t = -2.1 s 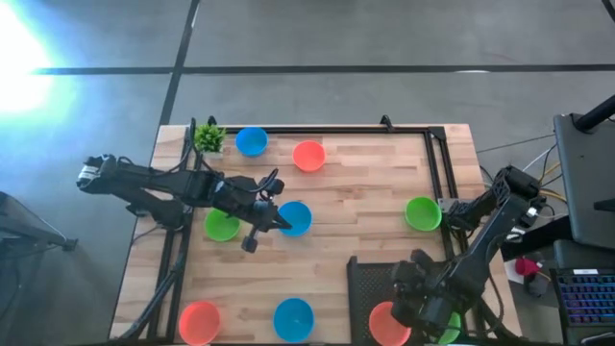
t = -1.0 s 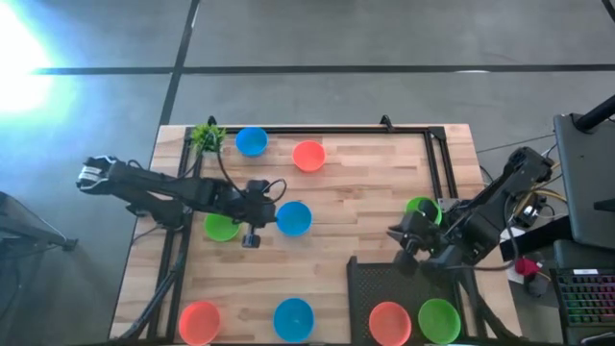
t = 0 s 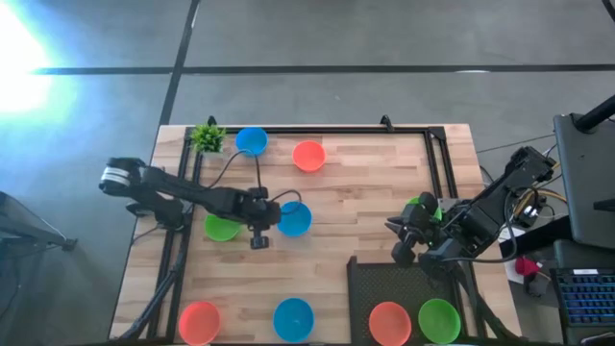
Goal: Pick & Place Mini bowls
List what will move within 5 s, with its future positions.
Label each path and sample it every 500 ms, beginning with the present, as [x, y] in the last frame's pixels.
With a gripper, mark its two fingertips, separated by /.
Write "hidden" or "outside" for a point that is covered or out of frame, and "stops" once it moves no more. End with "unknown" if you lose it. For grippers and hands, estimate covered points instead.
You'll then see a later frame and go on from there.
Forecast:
blue mini bowl: [294, 218] [302, 218] [311, 217] [325, 216] [336, 215] stops
robot's left gripper: [272, 222]/[272, 222] [278, 222]/[278, 222] [292, 221]/[292, 221] [307, 222]/[307, 222] [318, 221]/[318, 221] [313, 218]/[313, 218] [298, 214]/[298, 214] [285, 211]/[285, 211] [281, 212]/[281, 212] [279, 216]/[279, 216] [278, 219]/[278, 219]
robot's right gripper: [386, 224]/[388, 221] [386, 224]/[388, 221] [386, 224]/[388, 221] [386, 224]/[387, 221] [386, 224]/[387, 221] [385, 223]/[387, 220] [381, 211]/[383, 208] [372, 207]/[374, 204] [360, 208]/[367, 203] [351, 209]/[357, 204] [349, 208]/[355, 203]

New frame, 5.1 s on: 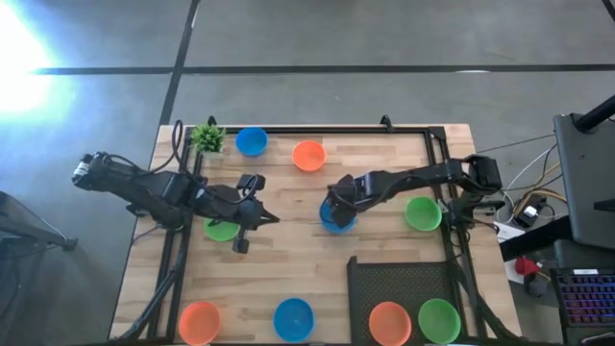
blue mini bowl: [337, 215] [337, 216] [335, 218] [334, 220] [334, 221] [344, 216] [356, 210] [368, 222] [381, 239] [392, 255] [399, 268]
robot's right gripper: [349, 208]/[355, 203] [347, 211]/[352, 206] [347, 212]/[349, 210] [347, 211]/[348, 211] [347, 211]/[347, 210] [346, 205]/[346, 205] [365, 195]/[365, 195] [393, 209]/[393, 209] [395, 223]/[395, 223] [402, 240]/[403, 240] [412, 255]/[412, 255]

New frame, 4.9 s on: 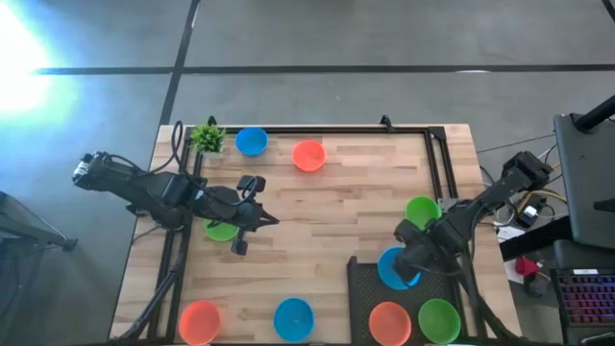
blue mini bowl: [399, 268] [404, 270] [404, 278] stops
robot's right gripper: [411, 254]/[411, 254] [419, 257]/[419, 257] [419, 268]/[419, 268] [418, 269]/[418, 269] [416, 270]/[419, 268] [415, 272]/[420, 267] [413, 276]/[416, 273] [389, 264]/[390, 261] [377, 243]/[379, 240] [370, 223]/[372, 221] [370, 204]/[372, 202]

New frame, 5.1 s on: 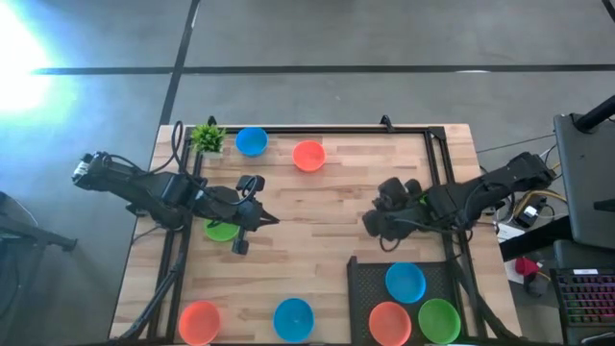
green mini bowl: [423, 213] [423, 213] [423, 213] [423, 213] [423, 213] [422, 212] [420, 209] [413, 208] [393, 208] [385, 221] [395, 255]
robot's right gripper: [373, 202]/[376, 201] [394, 204]/[401, 201] [406, 209]/[413, 206] [406, 216]/[414, 214] [402, 218]/[409, 215] [404, 217]/[407, 216] [405, 216]/[405, 216] [389, 214]/[389, 214] [375, 211]/[375, 211] [370, 233]/[370, 233] [384, 273]/[384, 273]

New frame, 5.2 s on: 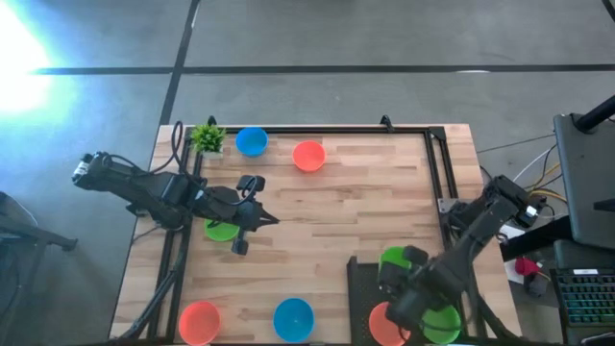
green mini bowl: [400, 268] [416, 283] [425, 294] [430, 306] [436, 315] [442, 325] [441, 324] [441, 323] stops
robot's right gripper: [394, 287]/[394, 286] [411, 301]/[411, 301] [420, 314]/[420, 314] [424, 329]/[424, 329] [424, 344]/[424, 344] outside [436, 344]/[436, 344] [436, 344]/[436, 344] [436, 344]/[436, 344] [436, 344]/[437, 342] [436, 343]/[439, 337]

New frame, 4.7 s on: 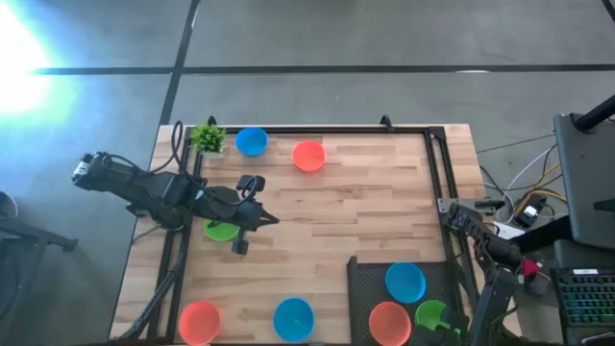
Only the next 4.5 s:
robot's left gripper: [278, 221]/[278, 221] [278, 221]/[278, 221] [278, 221]/[278, 221] [278, 221]/[278, 221] [278, 221]/[278, 221] [278, 221]/[278, 221] [267, 204]/[267, 204] [260, 196]/[260, 196] stops
robot's right gripper: [436, 343]/[438, 338] [436, 343]/[438, 338] [436, 339]/[438, 335] [435, 337]/[435, 337] [432, 337]/[432, 336] [412, 326]/[412, 326] [383, 302]/[383, 302] [365, 241]/[365, 241] [367, 176]/[367, 176] [355, 145]/[356, 145]

